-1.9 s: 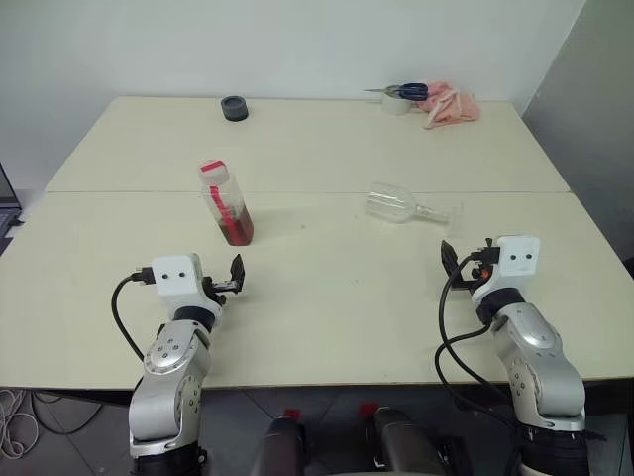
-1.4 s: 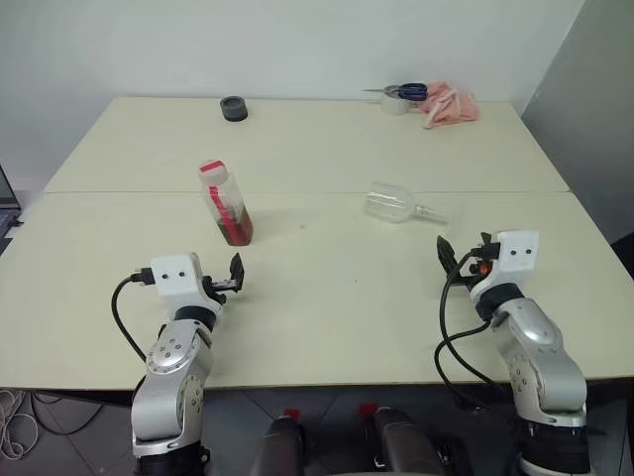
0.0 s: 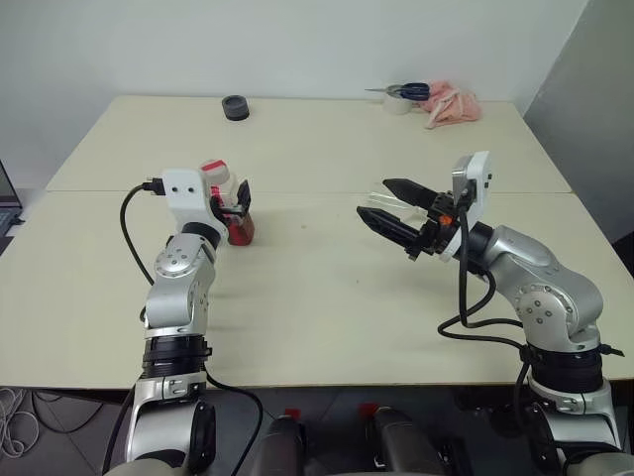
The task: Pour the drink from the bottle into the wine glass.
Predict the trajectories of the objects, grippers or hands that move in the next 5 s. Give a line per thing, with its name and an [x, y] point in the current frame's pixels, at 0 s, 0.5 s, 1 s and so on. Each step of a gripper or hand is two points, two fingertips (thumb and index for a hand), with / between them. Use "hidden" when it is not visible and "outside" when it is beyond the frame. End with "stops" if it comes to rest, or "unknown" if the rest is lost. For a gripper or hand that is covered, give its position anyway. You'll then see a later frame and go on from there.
clear drink bottle with red tape: [227, 204] [249, 205] [276, 205] [302, 205] [314, 210] [327, 215] [331, 229] [327, 251] [323, 248] [324, 238] [327, 234]
white bottle cap with red tape: [214, 171] [237, 170] [267, 169] [295, 168] [310, 172] [326, 176] [333, 189] [329, 211] [323, 209] [324, 200] [330, 195]
left gripper: [198, 182]/[247, 179] [224, 181]/[268, 180] [255, 180]/[295, 182] [285, 177]/[323, 181] [299, 184]/[335, 191] [312, 191]/[347, 201] [326, 203]/[358, 220] [333, 219]/[359, 244] [325, 214]/[353, 235] [320, 207]/[351, 223] [323, 205]/[354, 222]
right gripper: [357, 207]/[382, 180] [349, 197]/[377, 171] [336, 186]/[368, 160] [331, 178]/[366, 154] [324, 176]/[353, 157] [318, 174]/[340, 160] [314, 190]/[326, 172] [340, 229]/[341, 190] [349, 210]/[369, 173] [330, 186]/[366, 159] [310, 185]/[348, 160]

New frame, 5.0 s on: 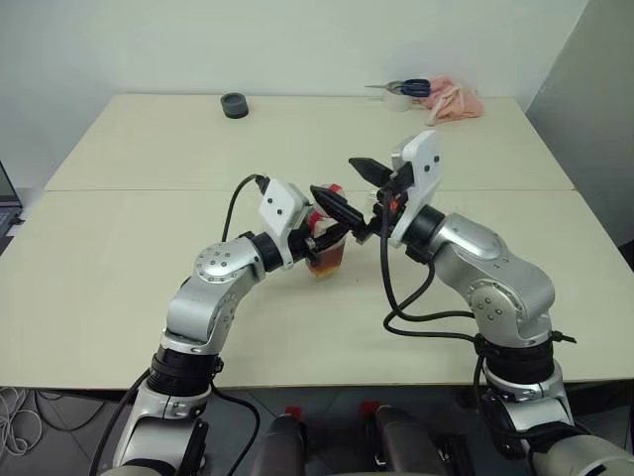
clear drink bottle with red tape: [327, 234] [328, 230] [329, 227] [332, 243] [335, 266] [335, 247] [337, 236] [338, 234] stops
white bottle cap with red tape: [330, 195] [330, 192] [331, 188] [333, 202] [339, 226] [336, 205] [337, 193] [338, 191] stops
left gripper: [323, 205]/[354, 222] [323, 203]/[354, 220] [323, 200]/[354, 216] [339, 212]/[365, 238] [349, 234]/[371, 264] [343, 219]/[368, 246] [340, 209]/[366, 234] [339, 207]/[366, 229] [338, 204]/[366, 225] stops
right gripper: [310, 185]/[348, 160] [309, 186]/[339, 165] [312, 184]/[334, 169] [316, 207]/[320, 183] [351, 230]/[347, 182] [327, 221]/[344, 178] [307, 210]/[337, 171] [313, 201]/[344, 164] [327, 201]/[355, 165] [335, 204]/[362, 168] [340, 205]/[366, 169]

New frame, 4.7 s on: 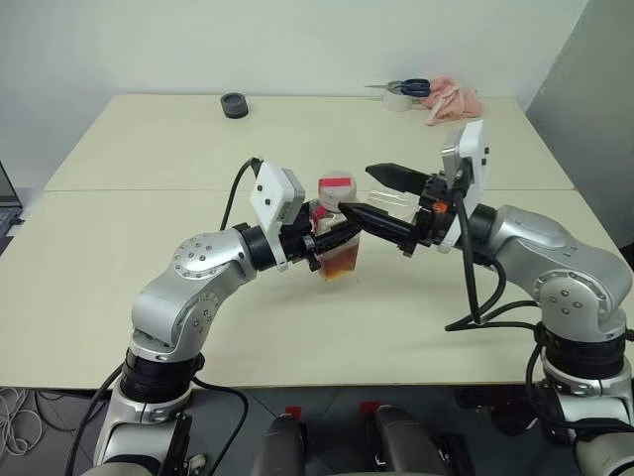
clear drink bottle with red tape: [336, 230] [336, 230] [336, 229] [336, 229] [336, 229] [230, 178] [201, 190] [203, 197] [201, 199] stops
white bottle cap with red tape: [337, 187] [337, 187] [338, 181] [321, 275] [387, 396] [313, 443] [315, 412] stops
left gripper: [337, 201]/[366, 222] [337, 201]/[366, 221] [337, 199]/[368, 219] [337, 199]/[367, 220] [336, 199]/[365, 220] [206, 155]/[249, 154] [172, 167]/[212, 163] [174, 182]/[217, 179] [170, 194]/[217, 192] [163, 216]/[219, 214] [237, 234]/[277, 252]
right gripper: [338, 205]/[365, 169] [341, 204]/[368, 169] [352, 196]/[379, 164] [348, 201]/[374, 169] [345, 202]/[371, 171] [342, 215]/[361, 177] [322, 240]/[339, 193] [328, 242]/[349, 197] [335, 246]/[358, 202] [343, 250]/[366, 209] [381, 241]/[400, 201]

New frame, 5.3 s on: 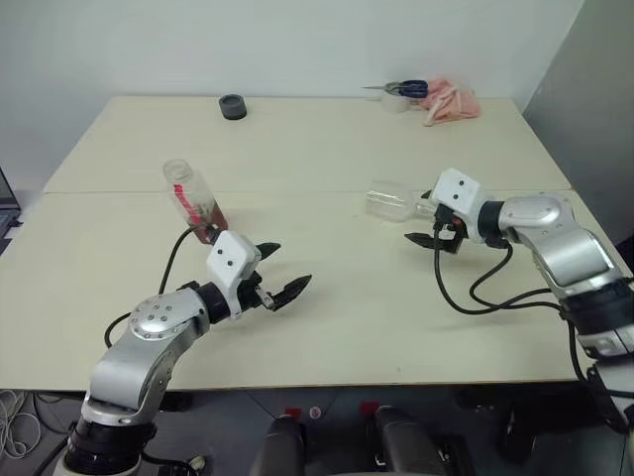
clear wine glass: [408, 205] [407, 205] [408, 205] [359, 182] [319, 170] [350, 192] [348, 179] [330, 180] [326, 189] stops
left gripper: [281, 245]/[312, 275] [292, 243]/[323, 274] [297, 246]/[330, 276] [290, 267]/[326, 291] [279, 287]/[319, 307] [276, 291]/[317, 311] [253, 288]/[296, 305] [228, 282]/[273, 295] [206, 273]/[253, 282] [181, 261]/[230, 265] [156, 249]/[208, 247]
right gripper: [404, 235]/[421, 195] [411, 225]/[423, 197] [419, 218]/[424, 202] [368, 201]/[373, 193] [324, 195]/[331, 190] [344, 214]/[353, 210] [337, 202]/[347, 198] [323, 201]/[333, 197] [327, 218]/[338, 206] [338, 233]/[351, 207] [348, 248]/[363, 208]
human hand: outside outside outside outside [503, 448]/[499, 431] outside [355, 418]/[345, 406] [315, 422]/[307, 411] outside outside outside

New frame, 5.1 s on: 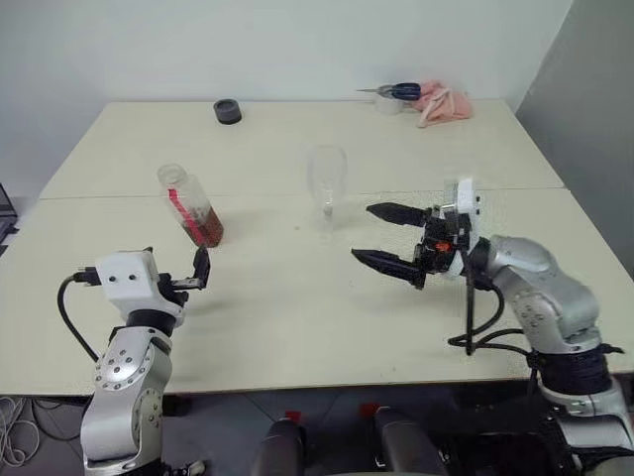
clear drink bottle with red tape: [191, 206] [196, 205] [196, 204] [196, 204] [195, 204] [221, 171] [253, 128] [267, 125] [279, 125] [285, 121] [288, 118]
left gripper: [151, 247]/[203, 244] [149, 233]/[199, 234] [155, 214]/[203, 218] [171, 204]/[214, 209] [175, 203]/[211, 208] [207, 165]/[238, 176] [246, 117]/[272, 136] [265, 108]/[281, 138] [284, 109]/[286, 141] [292, 103]/[288, 137] [294, 99]/[286, 131]
right gripper: [351, 251]/[366, 208] [336, 258]/[349, 208] [331, 253]/[348, 205] [333, 247]/[352, 203] [335, 241]/[357, 198] [345, 217]/[372, 179] [356, 189]/[391, 157] [359, 185]/[394, 154] [359, 187]/[396, 158] stops

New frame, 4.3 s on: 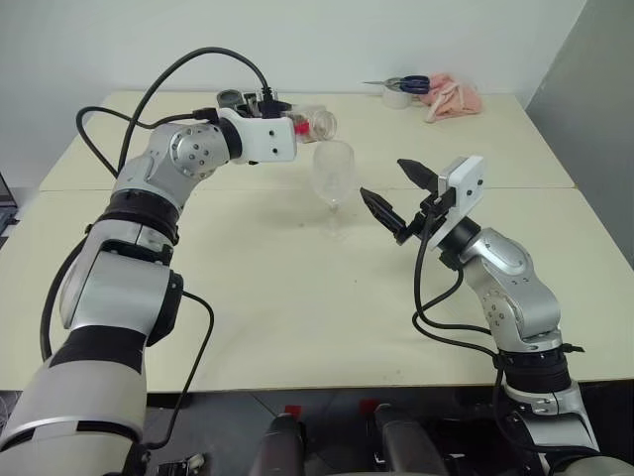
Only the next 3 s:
clear drink bottle with red tape: [284, 123] [287, 119] [288, 115] [288, 108] [285, 104] [270, 91] [249, 73]
left gripper: [291, 105]/[288, 139] [293, 101]/[286, 133] [293, 96]/[283, 127] [291, 89]/[278, 121] [287, 84]/[279, 117] [265, 79]/[274, 105] [230, 77]/[264, 88]
right gripper: [360, 187]/[397, 160] [360, 186]/[398, 159] [361, 185]/[398, 159] [361, 185]/[398, 159] [361, 185]/[398, 159] [359, 195]/[394, 166] [355, 214]/[386, 178]

